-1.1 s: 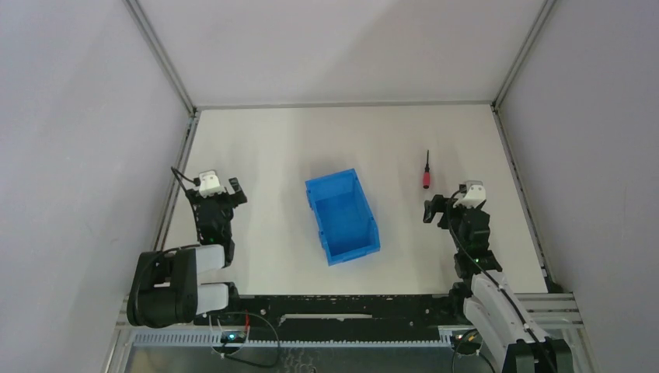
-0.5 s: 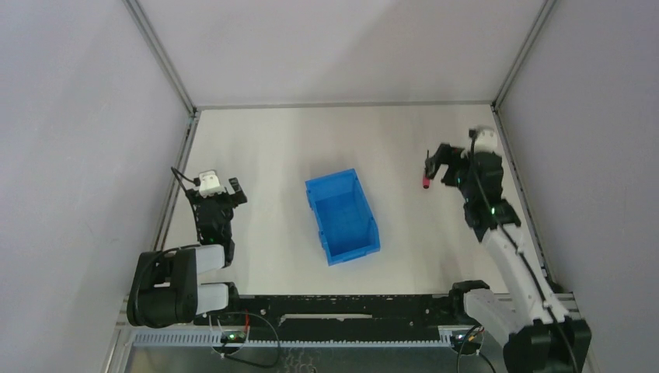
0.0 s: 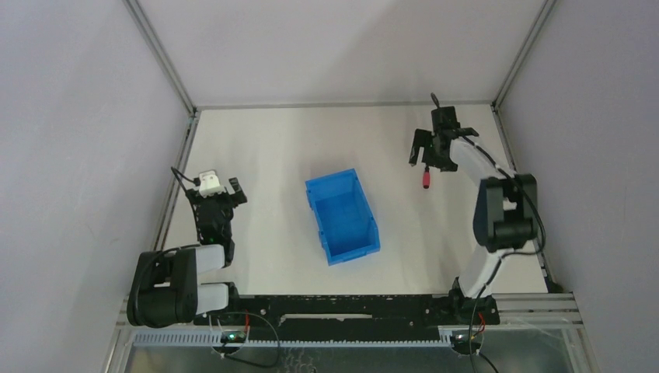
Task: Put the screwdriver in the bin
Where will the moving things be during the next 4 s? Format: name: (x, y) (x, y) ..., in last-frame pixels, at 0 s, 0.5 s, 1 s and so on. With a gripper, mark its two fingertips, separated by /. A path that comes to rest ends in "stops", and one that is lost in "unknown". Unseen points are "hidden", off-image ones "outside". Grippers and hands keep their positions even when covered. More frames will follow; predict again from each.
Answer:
red-handled screwdriver: (426, 170) (426, 166) (433, 150) (379, 157) (351, 202) (343, 222) stops
right gripper: (412, 164)/(440, 167) (421, 172)/(430, 173) (430, 159)/(438, 160) (377, 172)/(387, 171) (350, 214)/(360, 211) (340, 233)/(351, 230) (339, 229)/(362, 224) (368, 198)/(403, 199) (424, 189)/(457, 193)

